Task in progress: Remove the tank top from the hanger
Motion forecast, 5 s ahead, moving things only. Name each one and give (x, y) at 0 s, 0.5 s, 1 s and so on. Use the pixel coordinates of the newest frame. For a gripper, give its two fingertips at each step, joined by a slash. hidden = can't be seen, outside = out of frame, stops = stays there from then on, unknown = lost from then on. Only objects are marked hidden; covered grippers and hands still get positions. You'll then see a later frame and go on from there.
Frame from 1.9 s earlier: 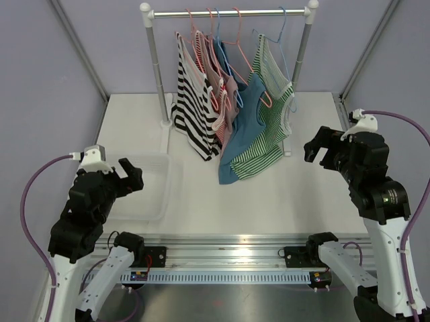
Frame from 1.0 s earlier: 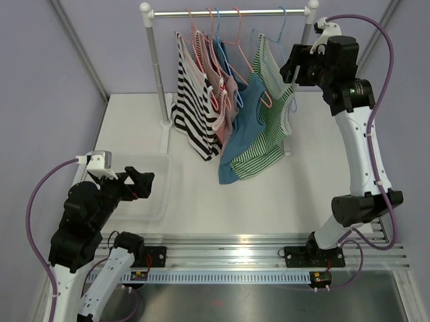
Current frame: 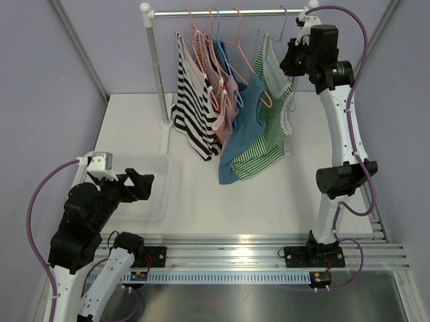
green striped tank top: (266, 119) (274, 110) (298, 120) (310, 158) (307, 177) (301, 179) (297, 182) (275, 177) (255, 181) (255, 190) (241, 197)
light blue wire hanger: (279, 59) (293, 50) (325, 65) (325, 119) (311, 145) (304, 147) (300, 150) (288, 157) (271, 156) (264, 121) (313, 87)
robot's left gripper: (128, 175)/(153, 175) (130, 173)/(154, 175) (146, 147)/(167, 153) (173, 99)/(195, 108) (230, 115)/(255, 130) (245, 122)/(266, 135) (261, 131)/(263, 133) (227, 124)/(227, 124) (202, 125)/(202, 125) (214, 154)/(214, 154) (205, 177)/(205, 177)
robot's right gripper: (282, 65)/(282, 65) (296, 53)/(296, 53) (328, 70)/(328, 70) (340, 122)/(340, 122) (311, 155)/(312, 155) (306, 154)/(306, 154) (303, 154)/(303, 154) (293, 160)/(294, 160) (284, 167)/(284, 167) (278, 139)/(278, 139) (314, 97)/(315, 97)

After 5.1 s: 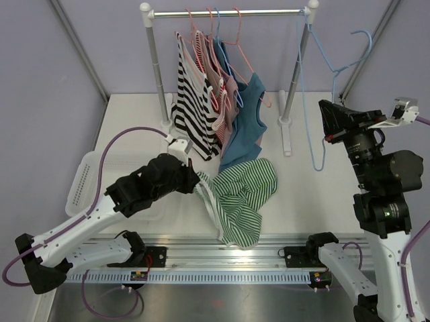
green striped tank top: (238, 199) (230, 204) (230, 204) (230, 204) (230, 204) (230, 203) (218, 197) (176, 163) (128, 167) (126, 190) (126, 189)
light blue wire hanger: (324, 79) (302, 86) (292, 53) (283, 53) (279, 57) stops
robot's left gripper: (199, 178)/(199, 178) (164, 175)/(187, 179) (164, 178)/(187, 184) (187, 179)/(211, 188) (216, 182)/(236, 194) (232, 196)/(235, 197) (219, 180)/(219, 180) (158, 138)/(158, 138) (100, 145)/(101, 144) (91, 169)/(114, 154) (118, 157)/(142, 150)
robot's right gripper: (322, 100)/(322, 100) (303, 91)/(304, 91) (294, 55)/(294, 55) (282, 59)/(295, 62) (301, 81)/(328, 83) (295, 130)/(319, 120) (298, 136)/(321, 124) (296, 135)/(319, 124) (289, 128)/(311, 120) (279, 111)/(298, 106) (269, 72)/(283, 69)

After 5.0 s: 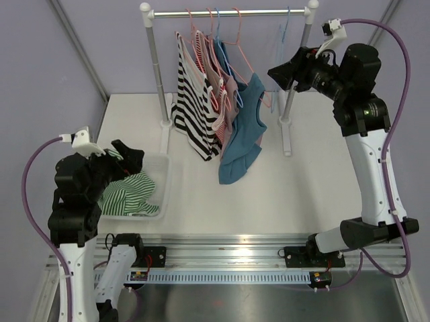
teal blue tank top: (241, 122) (241, 123) (241, 123) (242, 117) (245, 108) (266, 124) (288, 154) (282, 169) (277, 173) (247, 168) (243, 192)
pink wire hanger: (242, 60) (242, 60) (242, 60) (246, 56) (254, 49) (281, 81) (305, 119) (301, 136) (293, 142) (271, 152) (254, 110)
robot's left gripper: (118, 157)/(142, 150) (135, 164)/(157, 164) (138, 170)/(160, 169) (139, 170)/(161, 170) (140, 170)/(162, 170) (147, 128)/(172, 132) (216, 98)/(245, 111) (238, 99)/(264, 112) (239, 109)/(239, 109) (175, 111)/(175, 111) (207, 159)/(207, 159)
robot's right gripper: (269, 72)/(283, 69) (245, 68)/(258, 64) (244, 66)/(246, 66) (245, 63)/(245, 63) (258, 54)/(258, 54) (292, 82)/(292, 82) (311, 127)/(311, 127) (306, 144)/(306, 144) (300, 149)/(300, 149) (285, 166)/(285, 166) (263, 127)/(263, 127)

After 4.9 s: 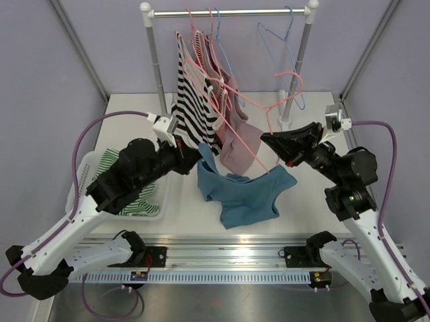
teal blue tank top: (245, 191) (234, 202) (232, 205) (230, 206) (230, 206) (230, 206) (230, 206) (234, 207) (219, 195) (158, 164) (137, 183)
pink wire hanger: (247, 114) (303, 77) (300, 95) (285, 68) (281, 49) (280, 56) (274, 57) (274, 56) stops
robot's left gripper: (203, 153)/(203, 153) (202, 177)/(202, 177) (179, 172)/(198, 176) (162, 170)/(188, 174) (156, 172)/(181, 177) (168, 174)/(193, 180) (209, 186)/(231, 197) (224, 198)/(240, 207) (222, 194)/(224, 195) (151, 155)/(153, 155) (123, 180)/(124, 179)
robot's right gripper: (264, 135)/(264, 135) (298, 107)/(298, 107) (299, 106)/(299, 106) (287, 75)/(287, 75) (283, 50)/(283, 50) (275, 61)/(288, 60) (297, 88)/(326, 86) (294, 136)/(319, 128) (298, 144)/(323, 133) (297, 144)/(321, 133) (288, 143)/(310, 133)

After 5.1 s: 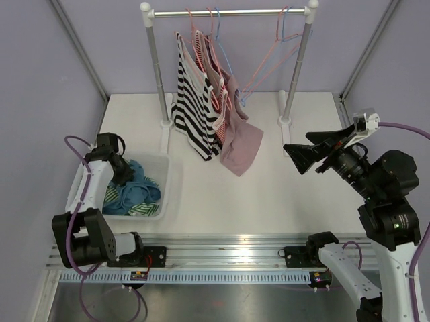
pink wire hanger: (272, 54) (272, 54) (272, 54) (273, 55) (275, 55) (276, 56) (278, 56) stops
mauve tank top: (234, 121) (234, 121) (234, 121) (235, 120) (237, 119) (238, 114) (246, 110) (260, 110) (292, 160) (292, 174) (286, 176)
light blue wire hanger: (224, 60) (224, 60) (224, 60) (225, 60) (229, 57) (233, 53) (251, 55) (273, 66) (312, 117) (310, 140) (304, 150)
robot's left gripper: (129, 183)/(130, 182) (119, 184)/(138, 169) (128, 159)/(152, 152) (143, 163)/(167, 163) (145, 162)/(168, 164) (147, 162)/(170, 165) (146, 161)/(169, 165) (151, 133)/(174, 138) (214, 98)/(241, 114) (244, 103)/(266, 118) (246, 101)/(262, 111)
robot's right gripper: (286, 144)/(307, 133) (276, 130)/(292, 120) (242, 80)/(258, 78) (228, 61)/(241, 58) (225, 63)/(230, 62) (229, 58)/(229, 58) (242, 45)/(242, 45) (269, 70)/(269, 70) (312, 122)/(312, 122) (312, 150)/(312, 150) (306, 153)/(306, 153)

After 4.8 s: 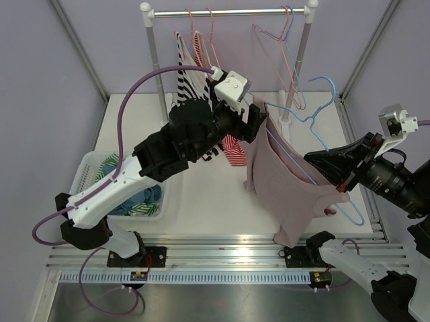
pink wire hanger: (281, 55) (280, 55) (280, 54) (279, 54) (279, 54) (279, 54) (276, 52) (272, 53) stops
mauve tank top: (290, 176) (279, 176) (260, 175) (254, 190) (249, 203) (239, 206) (234, 207) stops
light blue wire hanger: (308, 146) (298, 155) (283, 162) (264, 117) (296, 82) (285, 78) (280, 59) (270, 54) (272, 54) (273, 57) (269, 56)
robot's left gripper: (242, 100)/(265, 114) (252, 106)/(252, 106) (198, 110)/(198, 110) (209, 138)/(209, 138) (209, 181)/(209, 181) (184, 175)/(199, 181) (158, 179)/(182, 188) (151, 185)/(174, 194) stops
robot's right gripper: (306, 153)/(306, 153) (303, 153)/(303, 153) (290, 171)/(290, 171) (270, 146)/(270, 146) (283, 103)/(283, 103) (286, 95)/(286, 95) (281, 61)/(281, 61) (267, 56)/(267, 56) (265, 57)/(265, 57) (269, 64)/(269, 64) (269, 65)/(269, 65)

